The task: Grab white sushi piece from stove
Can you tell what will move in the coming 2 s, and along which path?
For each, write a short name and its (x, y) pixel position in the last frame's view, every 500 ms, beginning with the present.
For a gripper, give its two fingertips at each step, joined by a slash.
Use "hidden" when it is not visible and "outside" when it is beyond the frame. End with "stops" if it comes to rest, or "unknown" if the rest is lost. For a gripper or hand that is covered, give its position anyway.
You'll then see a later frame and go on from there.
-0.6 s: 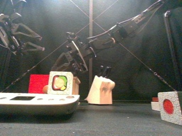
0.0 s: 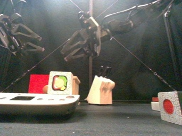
right gripper: (62, 52)/(66, 60) (71, 42)/(71, 54) (66, 66)/(69, 73) (63, 70)/(68, 77) (61, 77)/(66, 83)

